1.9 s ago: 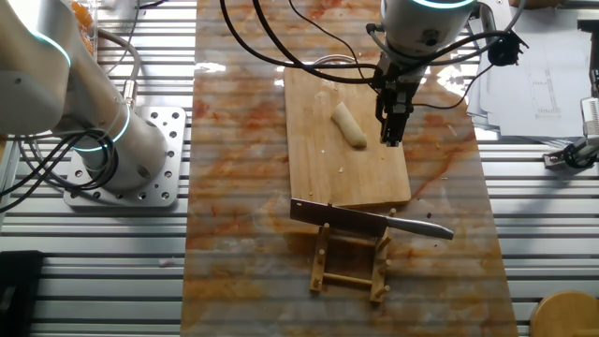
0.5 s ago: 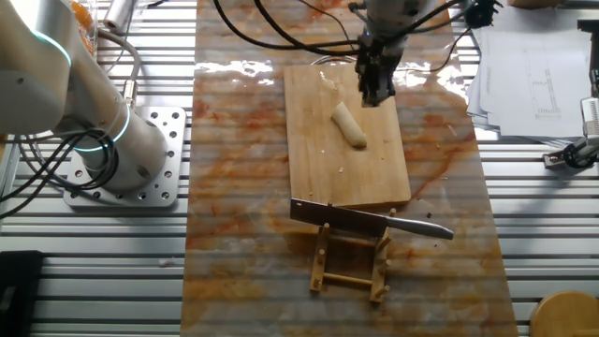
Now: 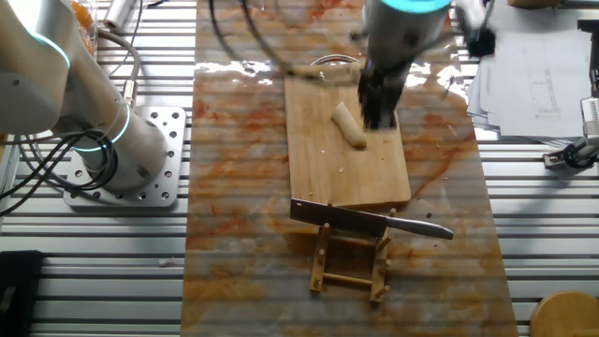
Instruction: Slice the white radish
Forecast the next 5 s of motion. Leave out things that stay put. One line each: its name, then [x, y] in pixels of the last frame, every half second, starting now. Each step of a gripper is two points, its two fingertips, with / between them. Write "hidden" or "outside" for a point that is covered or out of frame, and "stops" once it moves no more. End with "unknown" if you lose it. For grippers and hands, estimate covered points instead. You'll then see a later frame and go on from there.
gripper: [368, 132]/[368, 132] [365, 186]/[365, 186] [372, 195]/[372, 196] [370, 190]/[372, 205] [365, 191]/[370, 222] [365, 201]/[368, 222] [363, 206]/[366, 225] stops

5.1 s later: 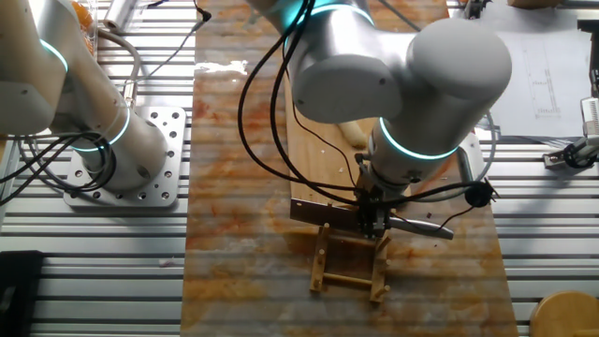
steel cleaver: [363, 220] [363, 220] [363, 220] [363, 219] [363, 218] [367, 212] [377, 195] [396, 157] [400, 118] [390, 93] [381, 86]
gripper: [360, 209]/[362, 228] [357, 212]/[359, 230] [354, 214]/[356, 233] [353, 217]/[355, 232] [354, 224]/[354, 227] [355, 223]/[355, 224] [368, 202]/[368, 202] [387, 163]/[387, 163] [391, 127]/[392, 128] [381, 97]/[381, 97] [373, 91]/[373, 92]

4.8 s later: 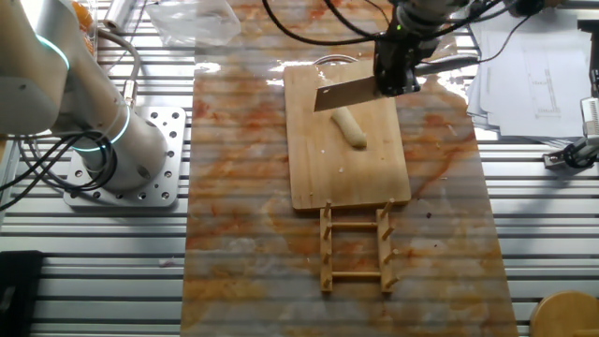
steel cleaver: [387, 84] [373, 88] [366, 88] [363, 88] [362, 89] [359, 88] [352, 89] [347, 92] stops
gripper: [376, 93]/[376, 94] [364, 96]/[364, 96] [356, 95]/[356, 95] [355, 96]/[355, 97] [355, 97]/[356, 97] [354, 96]/[354, 96] [346, 98]/[346, 98] [340, 100]/[340, 101] [340, 103]/[340, 103] stops

